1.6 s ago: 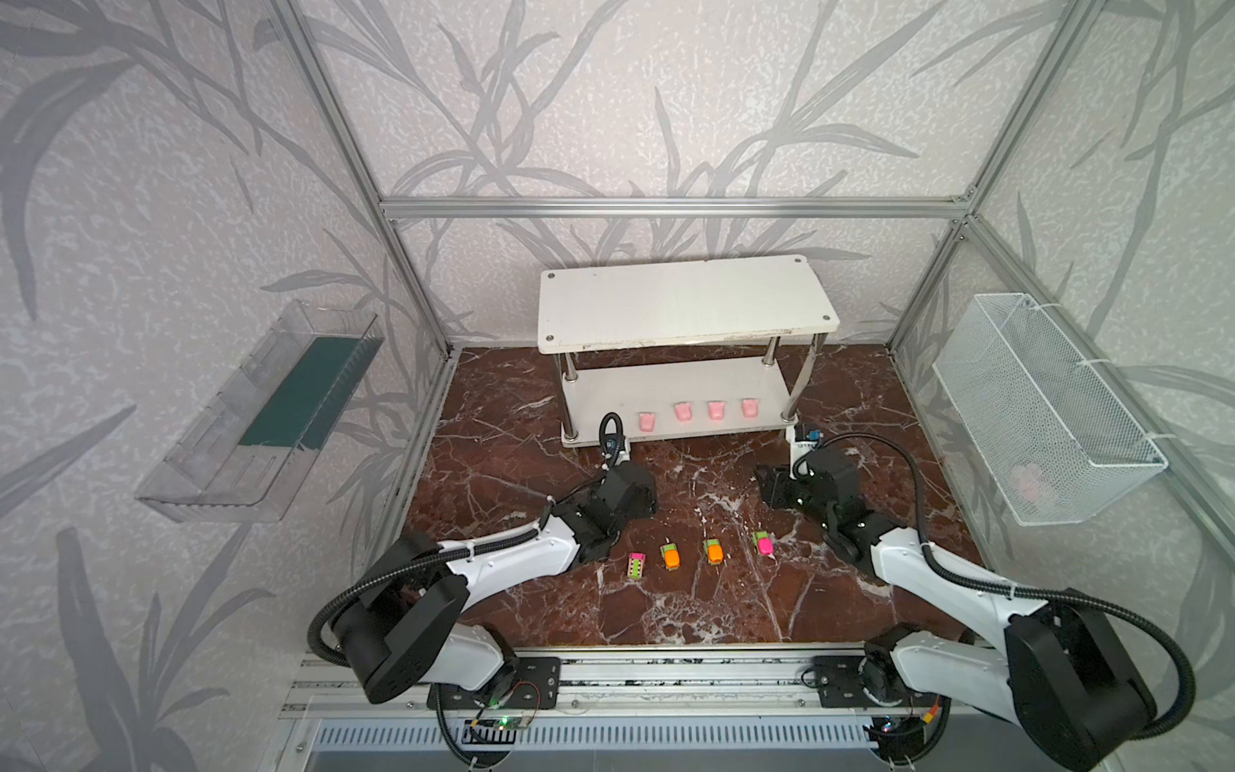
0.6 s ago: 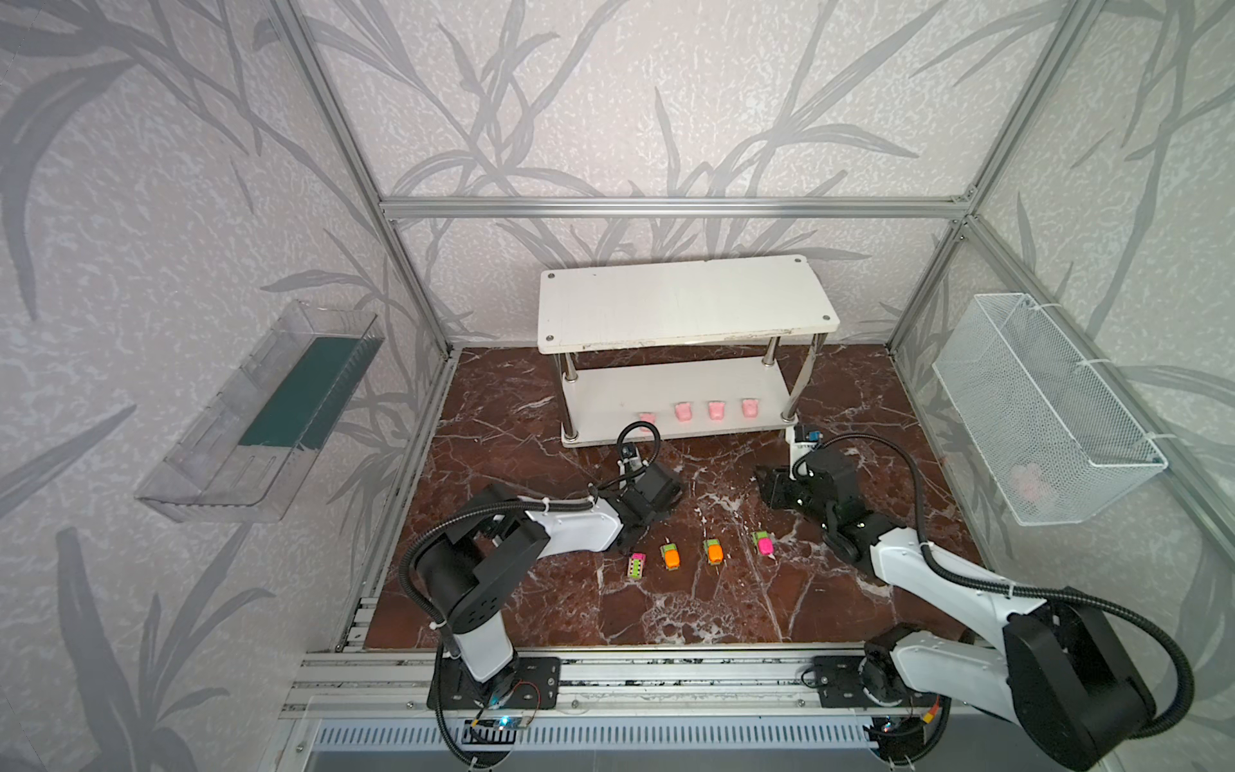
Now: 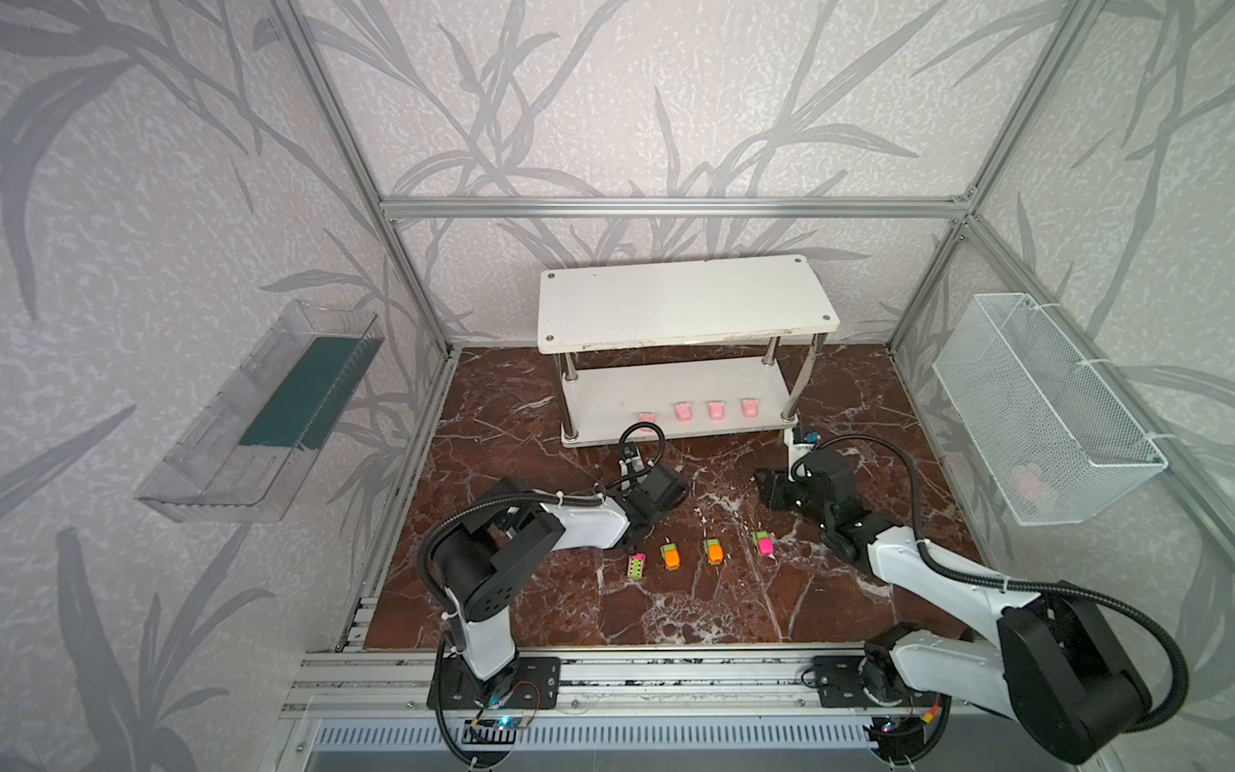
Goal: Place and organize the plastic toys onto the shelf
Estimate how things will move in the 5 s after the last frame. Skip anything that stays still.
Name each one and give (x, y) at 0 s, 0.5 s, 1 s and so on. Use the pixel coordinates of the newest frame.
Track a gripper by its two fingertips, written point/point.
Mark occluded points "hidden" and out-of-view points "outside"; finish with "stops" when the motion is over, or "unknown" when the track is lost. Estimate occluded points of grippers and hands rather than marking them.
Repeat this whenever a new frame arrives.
left gripper: (670, 479)/(681, 494) (671, 480)/(680, 493) (661, 471)/(670, 482) (632, 447)/(644, 456) (622, 432)/(634, 440) (622, 422)/(636, 428) (618, 416)/(631, 422) (612, 415)/(626, 420) (607, 414)/(622, 418) (603, 412)/(622, 417) (601, 427)/(622, 434)

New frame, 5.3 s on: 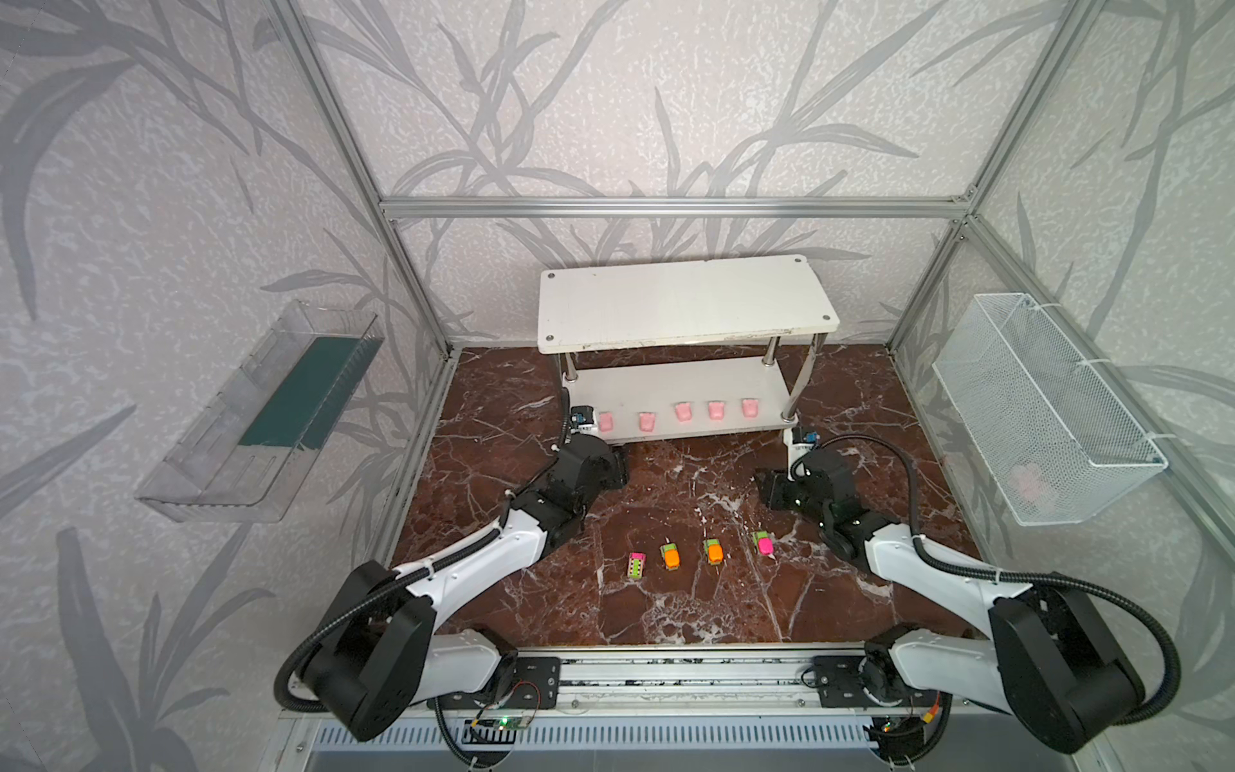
left gripper: (600, 446)/(621, 454) (577, 469)/(598, 476) (562, 481)/(583, 490) (559, 480)/(580, 489) (558, 479)/(579, 488) (558, 479)/(579, 488) (558, 479)/(579, 488) (558, 478)/(580, 488) (561, 476)/(582, 484) (567, 473)/(586, 475) (568, 473)/(587, 473)
right gripper: (760, 494)/(758, 473) (706, 477)/(705, 457) (657, 465)/(659, 448) (646, 454)/(650, 439) (645, 444)/(649, 431) (646, 434)/(652, 423) (652, 444)/(656, 430) (688, 474)/(693, 457) (746, 509)/(759, 493) (759, 548)/(776, 537) (755, 549)/(775, 540)

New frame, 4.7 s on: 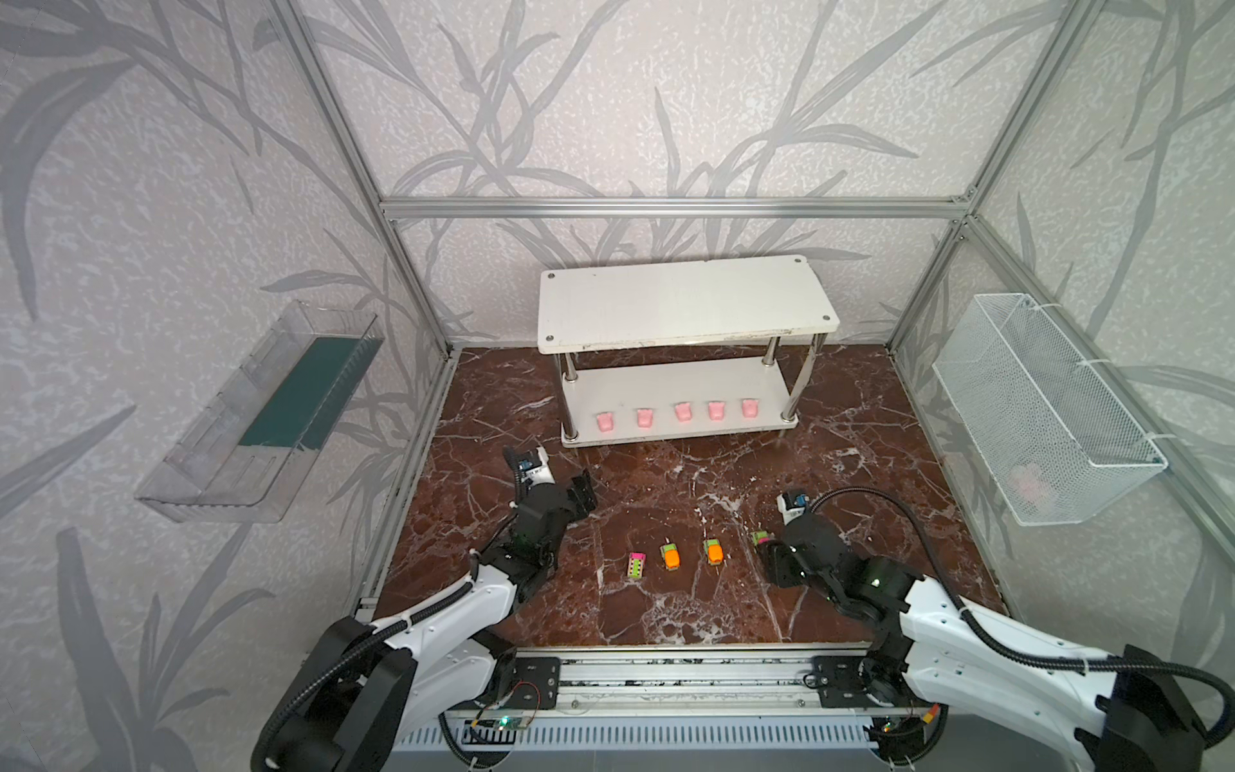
pink and green toy car: (764, 544) (764, 544) (764, 544) (763, 544) (763, 543) (770, 529) (786, 476) (794, 397) (788, 327) (784, 276) (788, 283)
right gripper: (756, 550)/(776, 540) (754, 549)/(775, 540) (753, 548)/(773, 540) (754, 548)/(771, 541) (755, 547)/(771, 542) (763, 536)/(778, 529) (782, 486)/(795, 476) (790, 408)/(803, 396) (785, 338)/(796, 325) (782, 287)/(792, 273) (786, 294)/(794, 277)

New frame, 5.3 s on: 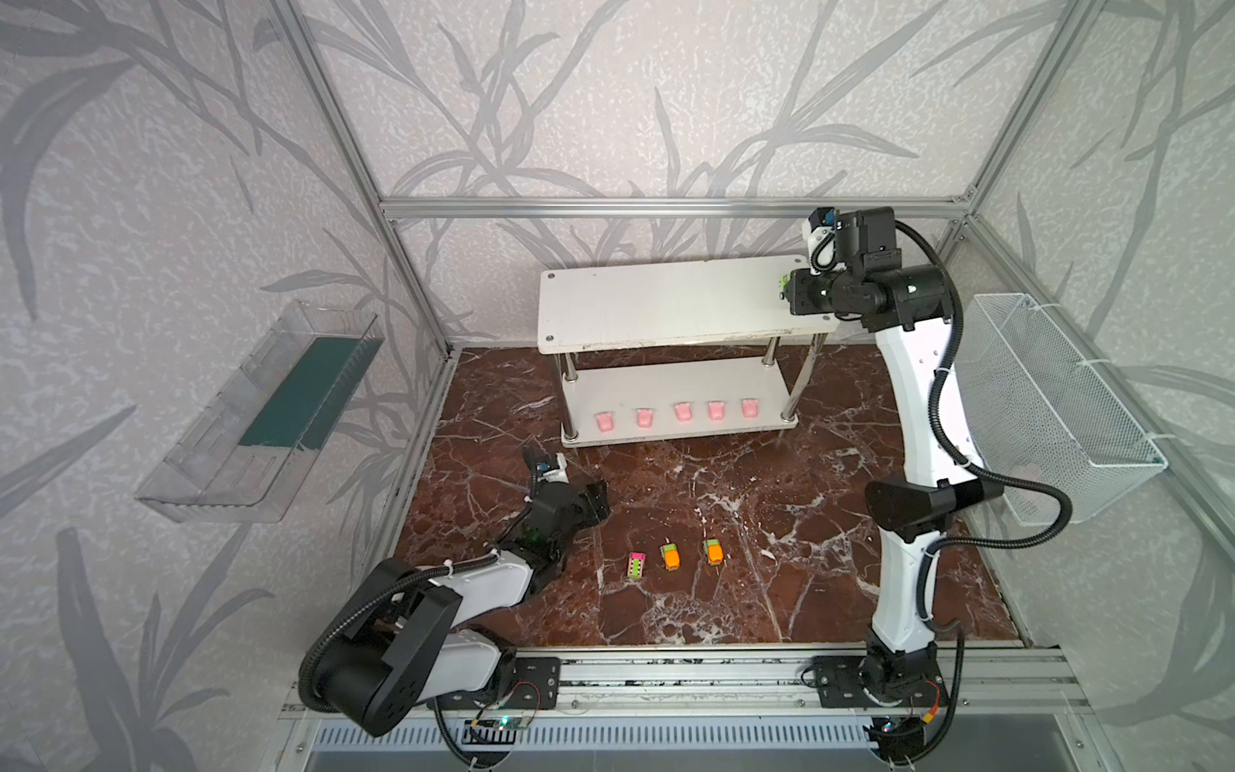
right gripper: (787, 297)/(795, 280) (782, 303)/(789, 286) (782, 303)/(789, 286) (781, 303)/(790, 277) (798, 343)/(813, 317) (799, 459)/(824, 440) (744, 552)/(764, 538) (704, 556)/(725, 546) stops

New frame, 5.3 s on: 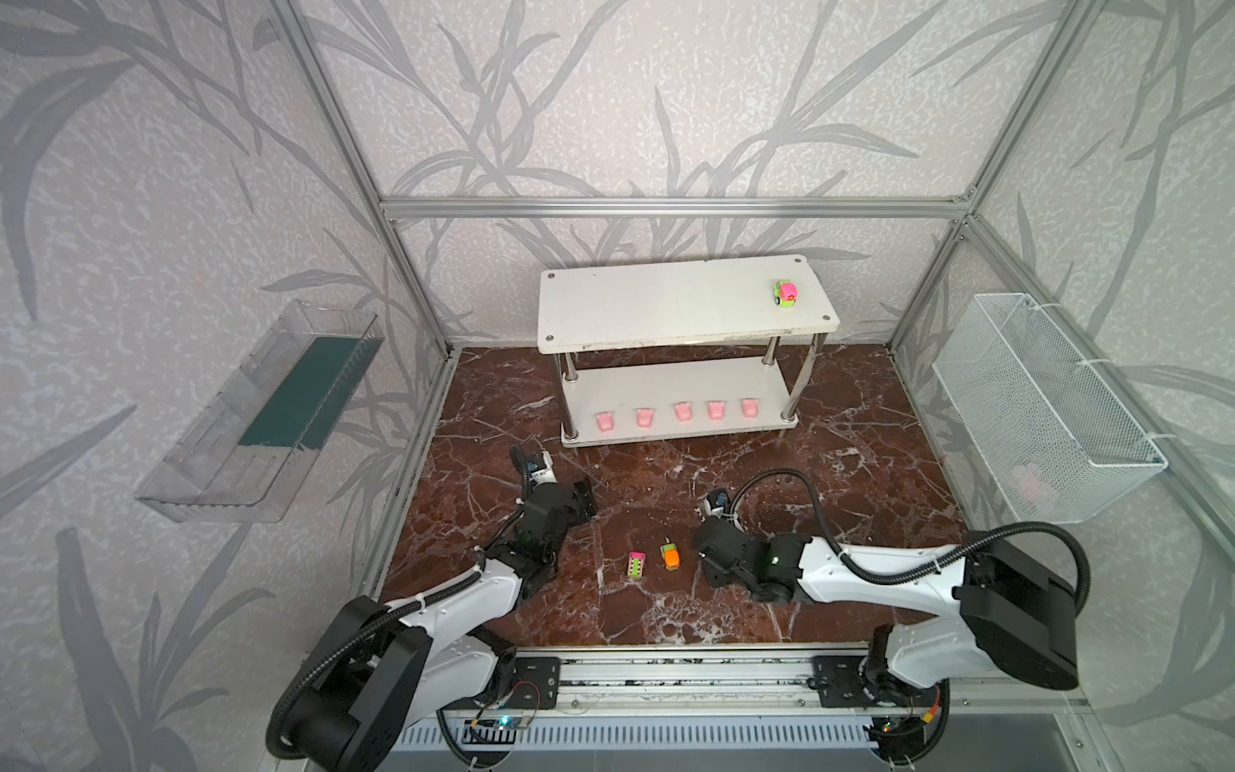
orange and green toy car: hidden hidden (743, 401) (747, 307) (740, 293) hidden hidden hidden hidden (737, 295) (737, 295)
left gripper: (569, 477)/(589, 481) (569, 477)/(589, 481) (571, 477)/(590, 481) (573, 479)/(592, 482) (573, 479)/(592, 482) (574, 479)/(593, 482) (575, 479)/(594, 482) (575, 479)/(594, 482) (575, 479)/(594, 482) (574, 477)/(593, 481) (590, 505)/(609, 506)
right gripper: (702, 552)/(718, 546) (717, 509)/(732, 502) (737, 412)/(752, 401) (742, 317)/(754, 304) (736, 301)/(746, 286) (734, 305)/(744, 289) (732, 305)/(742, 289) (730, 305)/(740, 285) (734, 300)/(744, 275) (757, 292)/(784, 274) (769, 467)/(795, 450)

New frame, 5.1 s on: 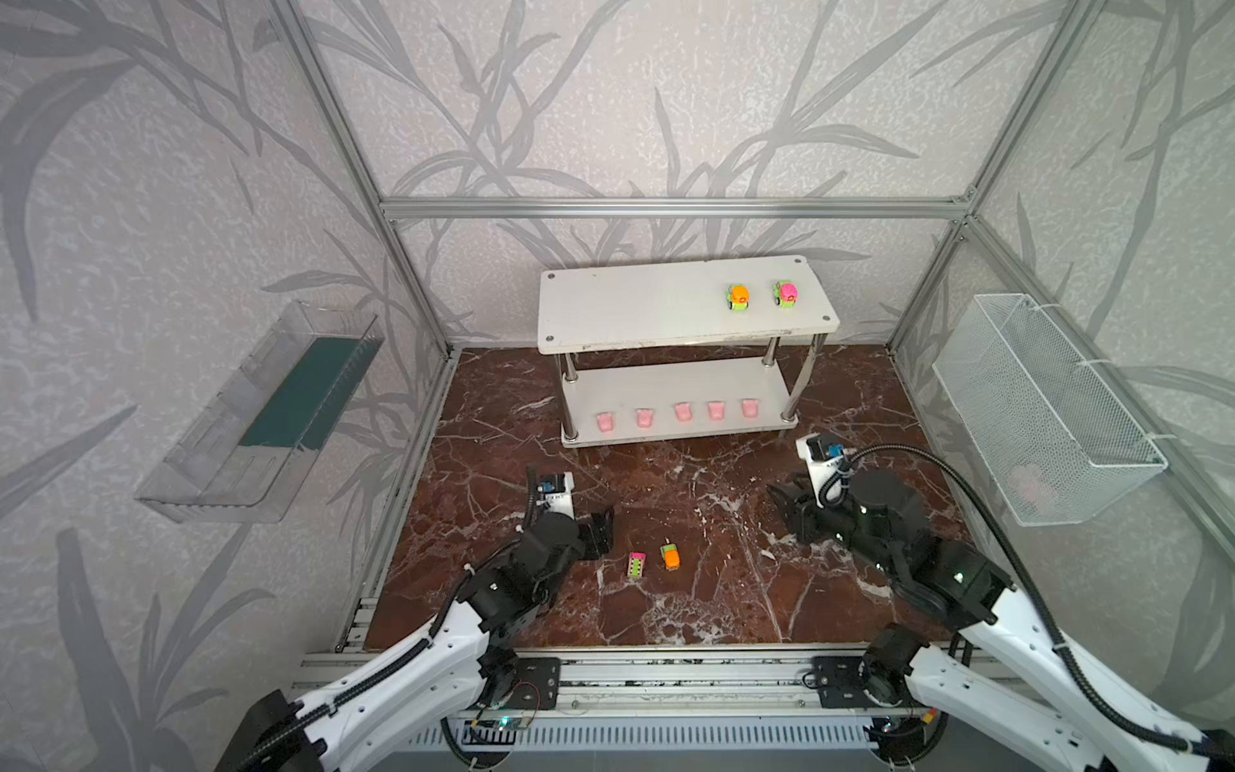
green toy truck with pink cab: (635, 565) hidden hidden hidden hidden hidden hidden hidden (602, 351) hidden hidden
left gripper: (592, 510)/(612, 510) (605, 530)/(626, 533) (618, 551)/(641, 557) (626, 562)/(648, 569) (628, 563)/(645, 569) (629, 564)/(644, 569) (636, 558)/(649, 564) (647, 497)/(662, 505) (600, 373)/(619, 377) (606, 319)/(624, 323) (614, 297)/(631, 301)
right gripper: (770, 494)/(795, 477) (765, 505)/(789, 490) (761, 515)/(783, 503) (758, 521)/(780, 510) stops

